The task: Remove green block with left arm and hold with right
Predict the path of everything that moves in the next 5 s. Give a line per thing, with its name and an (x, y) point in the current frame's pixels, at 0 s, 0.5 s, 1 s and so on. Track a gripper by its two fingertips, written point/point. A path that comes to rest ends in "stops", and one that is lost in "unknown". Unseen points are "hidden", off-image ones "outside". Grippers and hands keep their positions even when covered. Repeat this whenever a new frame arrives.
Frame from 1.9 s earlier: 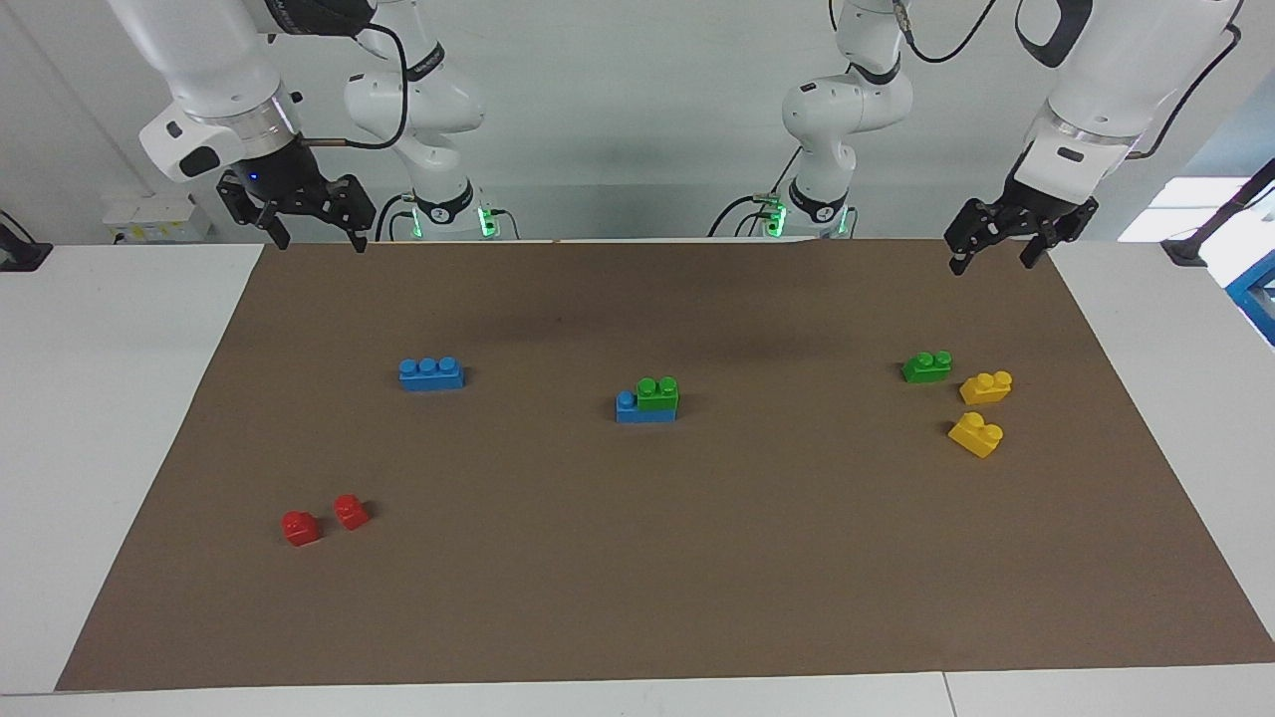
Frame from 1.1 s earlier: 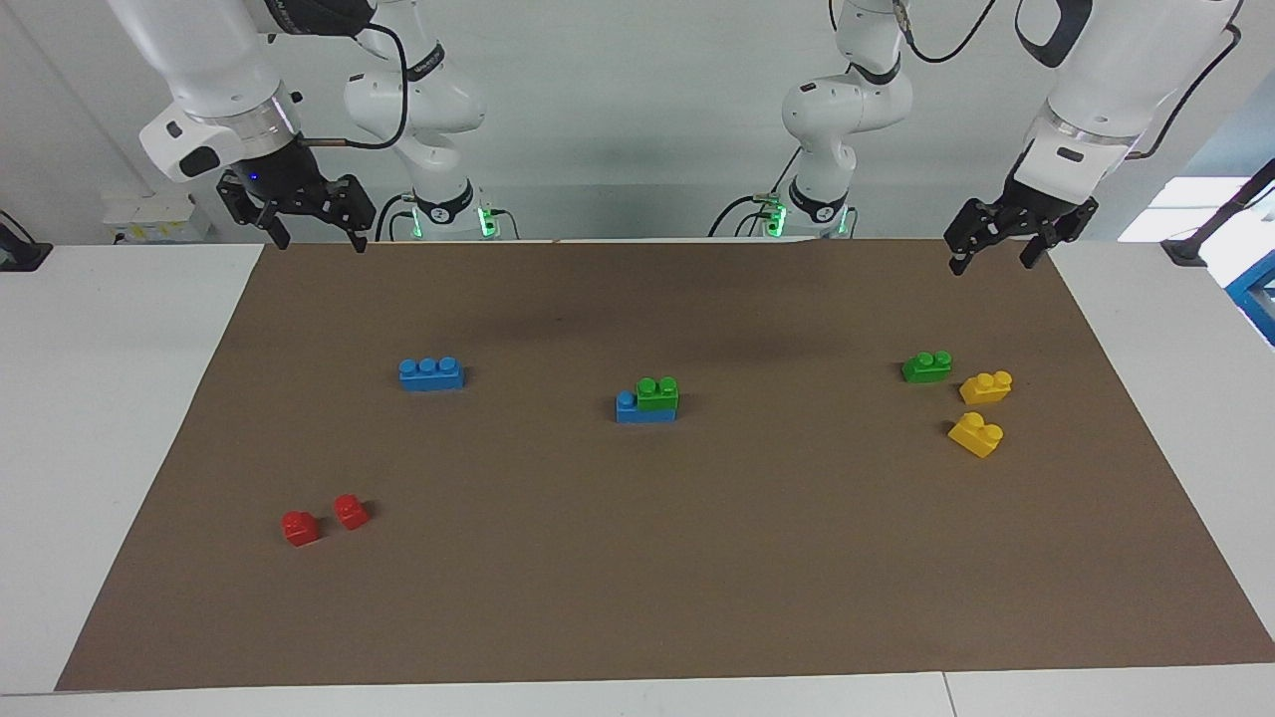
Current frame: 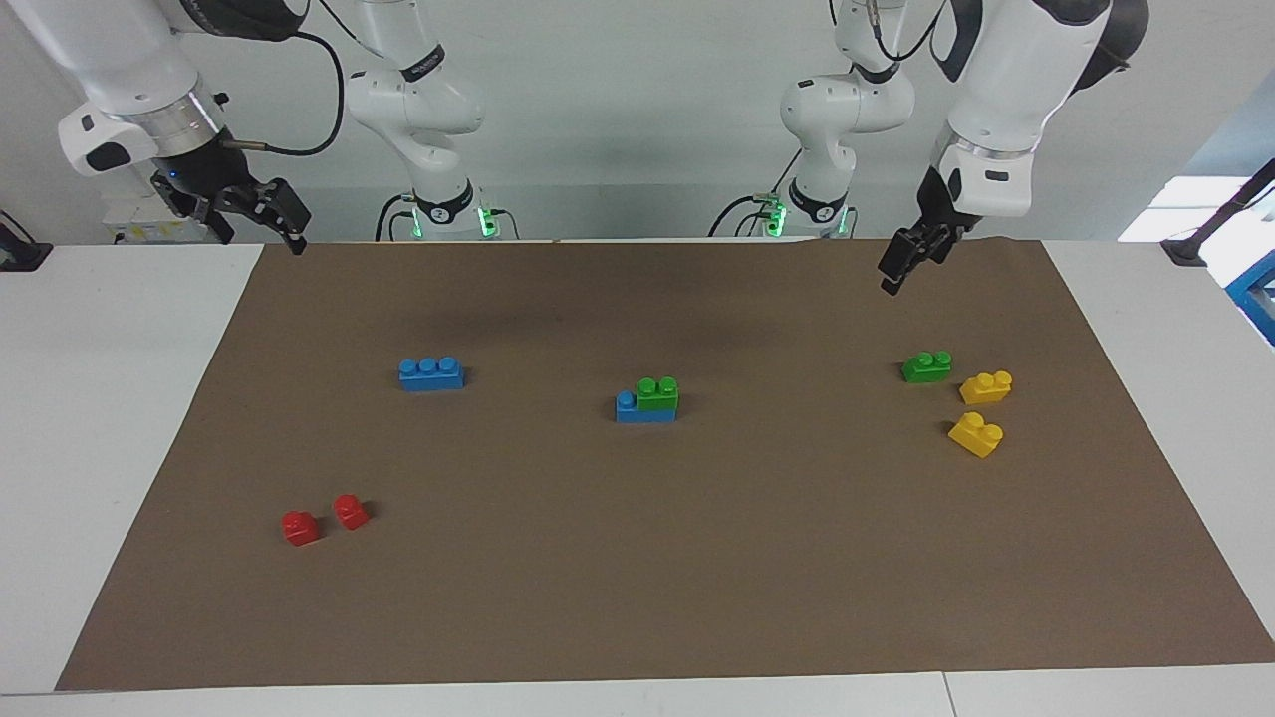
robot's left gripper: (891, 290)/(933, 260) (822, 301)/(843, 263) (765, 320)/(758, 277) (718, 368)/(703, 323) (699, 392)/(682, 346) (677, 407)/(662, 363) (678, 415)/(663, 371) stops
robot's right gripper: (231, 239)/(298, 249) (253, 241)/(321, 250) (330, 284)/(380, 302) (461, 292)/(485, 330) (516, 313)/(524, 360) (536, 329)/(542, 375) (553, 343)/(560, 387) (576, 354)/(584, 397) (602, 367)/(610, 409) (618, 371)/(625, 412) (620, 385)/(627, 426)

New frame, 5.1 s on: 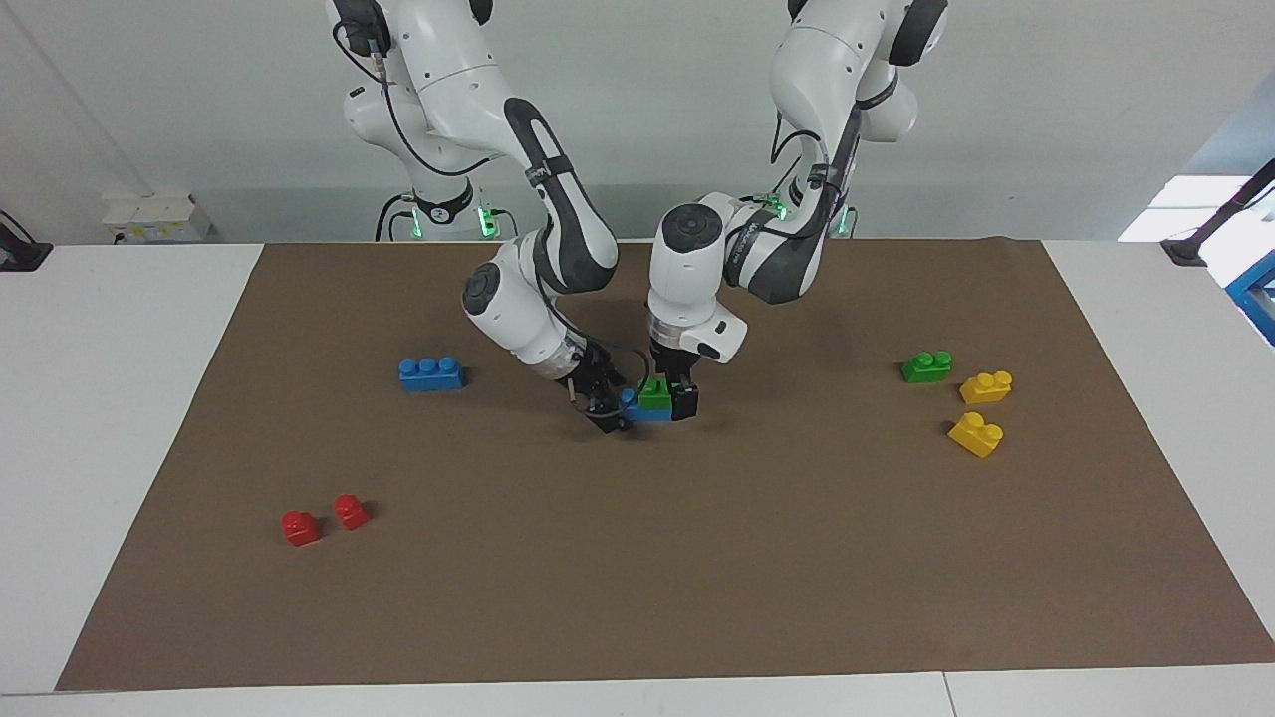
green block: (657, 394) (657, 394) (657, 390) (657, 392) (690, 376) (771, 369) (864, 378) (897, 380) (892, 387) (884, 399) (885, 400)
long blue block: (647, 406) (649, 406) (649, 404) (651, 408) (651, 408) (651, 407) (651, 406) (616, 395) (523, 400) (443, 438) (422, 438)
robot's left gripper: (678, 418)/(662, 375) (678, 418)/(663, 378) (677, 416)/(663, 381) (670, 405)/(664, 389) (706, 393)/(697, 377) (781, 377)/(771, 360) (886, 398)/(883, 380) (909, 405)/(914, 390) (892, 407)/(902, 395) (884, 416)/(894, 404) (886, 417)/(895, 404)
robot's right gripper: (621, 387)/(627, 428) (628, 398)/(632, 423) (630, 405)/(633, 420) (631, 411)/(634, 426) (631, 411)/(634, 426) (631, 411)/(634, 426) (631, 411)/(634, 426) (605, 402)/(609, 417) (502, 408)/(505, 426) (426, 447)/(430, 463) (406, 445)/(408, 461)

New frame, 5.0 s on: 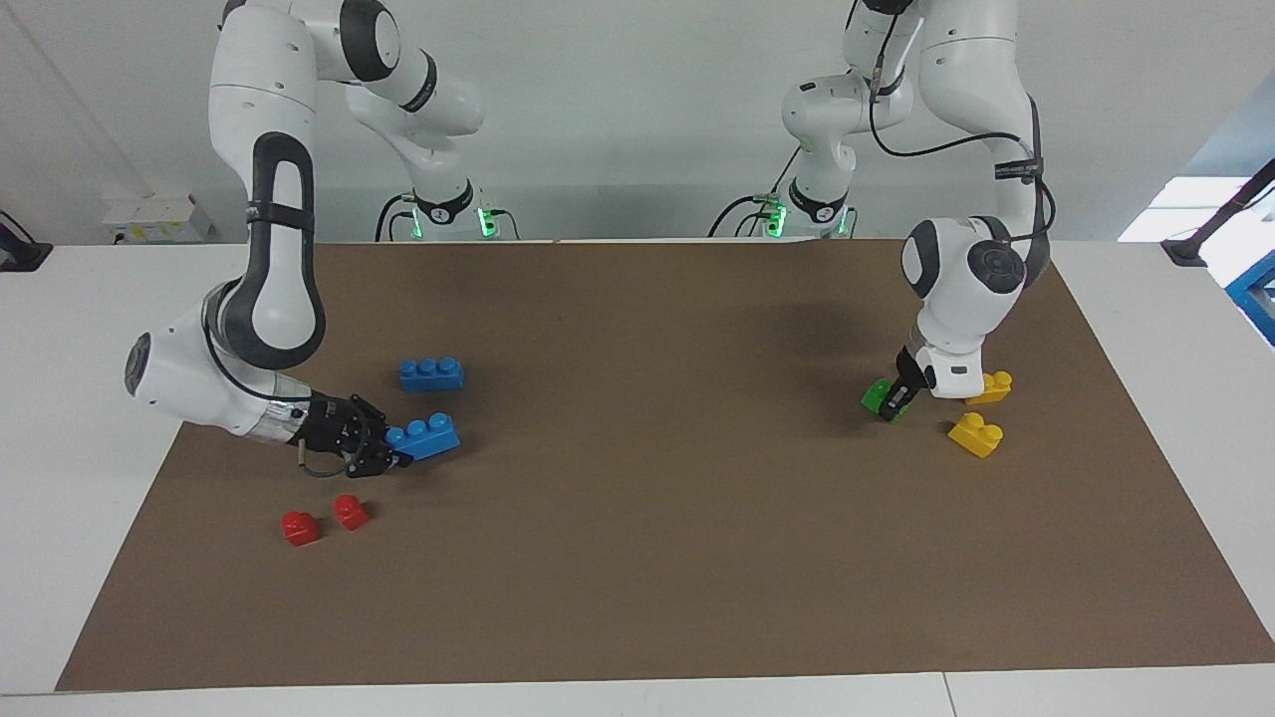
robot's left gripper: (886, 417)/(895, 404) (886, 421)/(899, 401) (908, 421)/(931, 385) (943, 369)/(989, 345) (952, 307)/(1013, 295) (961, 293)/(1022, 281) (959, 283)/(1022, 272) (956, 273)/(1019, 264) stops
robot's right gripper: (407, 445)/(410, 461) (404, 446)/(405, 462) (403, 446)/(405, 462) (402, 430)/(409, 469) (384, 391)/(404, 426) (373, 355)/(405, 380) (355, 347)/(401, 361) (334, 333)/(388, 342) (320, 316)/(380, 320) (320, 260)/(387, 260) (318, 244)/(385, 244)

